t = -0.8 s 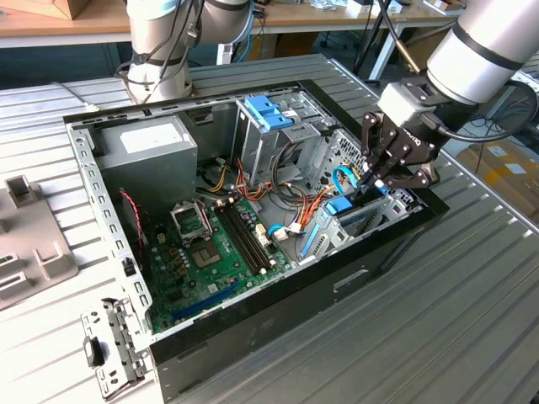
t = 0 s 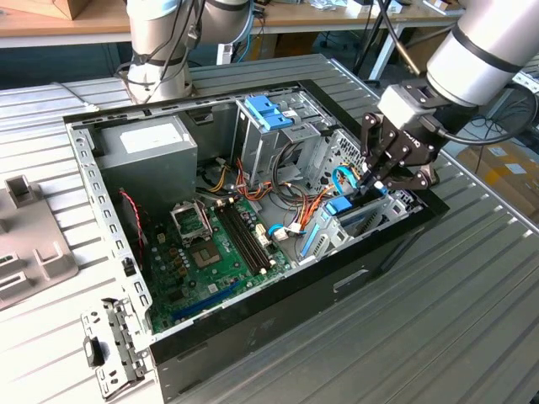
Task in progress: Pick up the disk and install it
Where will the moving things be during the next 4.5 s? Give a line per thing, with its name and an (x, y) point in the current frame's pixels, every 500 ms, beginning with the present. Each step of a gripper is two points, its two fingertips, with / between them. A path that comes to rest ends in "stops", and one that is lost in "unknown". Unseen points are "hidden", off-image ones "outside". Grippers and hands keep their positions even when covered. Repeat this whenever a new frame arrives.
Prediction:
gripper: (368, 185)/(370, 189) (365, 182)/(373, 192) (367, 178)/(376, 188) (370, 184)/(370, 184) (369, 186)/(370, 186) (369, 187)/(370, 187) (371, 186)/(371, 186) (375, 182)/(375, 182) (382, 175)/(382, 176) (386, 171)/(387, 172)

